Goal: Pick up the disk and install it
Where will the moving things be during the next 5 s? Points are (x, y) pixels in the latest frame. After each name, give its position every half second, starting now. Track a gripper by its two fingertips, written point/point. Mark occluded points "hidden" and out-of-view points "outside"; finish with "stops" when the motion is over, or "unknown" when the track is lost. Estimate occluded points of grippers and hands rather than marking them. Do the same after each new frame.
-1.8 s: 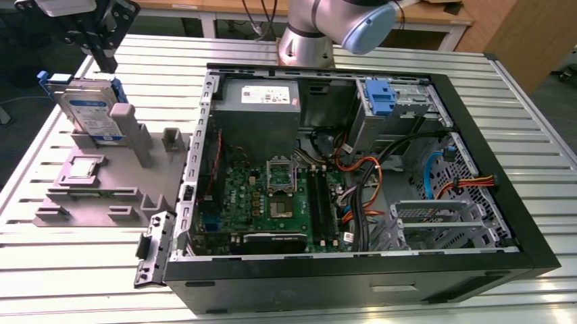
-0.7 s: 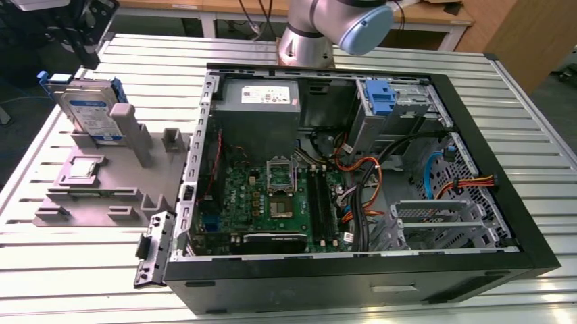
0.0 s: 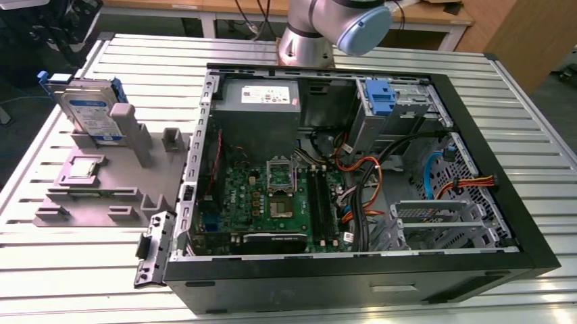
black robot gripper: (75, 68)/(81, 67) (71, 67)/(77, 66) (68, 66)/(74, 66) (66, 66)/(73, 65) (65, 66)/(71, 65) (63, 65)/(70, 65) (62, 65)/(68, 64) (61, 65)/(67, 64) (58, 64)/(64, 63) (51, 62)/(57, 62) (43, 61)/(50, 60)

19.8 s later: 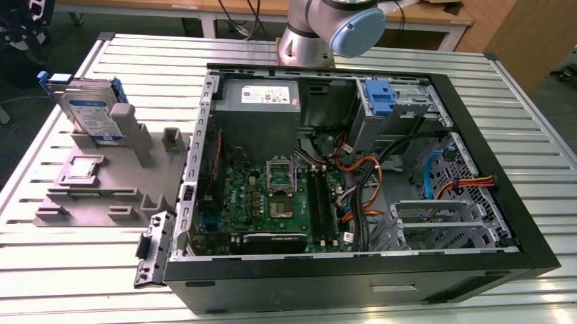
black robot gripper: (42, 63)/(48, 61) (44, 64)/(48, 61) (45, 64)/(49, 61) (46, 64)/(50, 61) (48, 64)/(52, 61) (49, 64)/(53, 61) stops

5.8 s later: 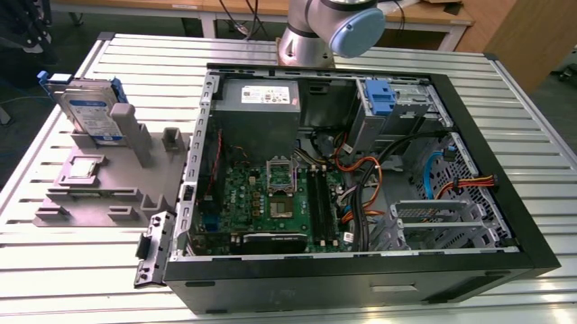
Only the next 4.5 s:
black robot gripper: (52, 64)/(57, 61) (47, 67)/(59, 59) (45, 69)/(60, 57) (47, 71)/(62, 57) (49, 74)/(64, 59) (47, 79)/(65, 62) (47, 84)/(67, 66) (49, 89)/(69, 70) (52, 93)/(71, 74) (53, 96)/(72, 76)

